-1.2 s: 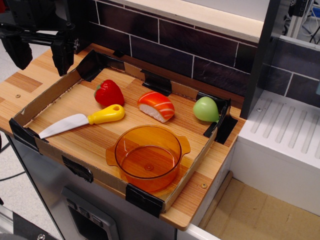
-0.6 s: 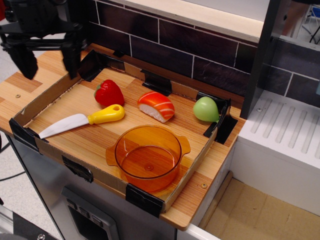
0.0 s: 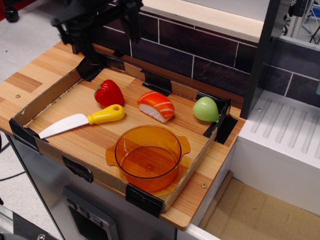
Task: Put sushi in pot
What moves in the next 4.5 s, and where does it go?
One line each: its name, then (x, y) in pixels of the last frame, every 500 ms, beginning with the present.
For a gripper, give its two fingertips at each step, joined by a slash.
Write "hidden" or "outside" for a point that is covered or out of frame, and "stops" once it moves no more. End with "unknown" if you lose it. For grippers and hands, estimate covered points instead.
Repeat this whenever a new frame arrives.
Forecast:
salmon sushi toy: (156, 106) (156, 106) (156, 106) (156, 106) (162, 102) (169, 97) (170, 112) (161, 152) (156, 164) (149, 166)
transparent orange pot: (149, 157) (149, 157) (149, 157) (149, 157) (149, 157) (149, 157) (149, 157) (150, 158) (154, 161) (154, 161)
black robot gripper: (95, 62)/(136, 42) (130, 79)/(160, 55) (139, 96)/(165, 73) (147, 112)/(172, 92) (154, 112)/(177, 94) (161, 108)/(182, 91) (161, 124)/(183, 108) (152, 163)/(178, 146) (145, 170)/(175, 154) (138, 165)/(175, 146)

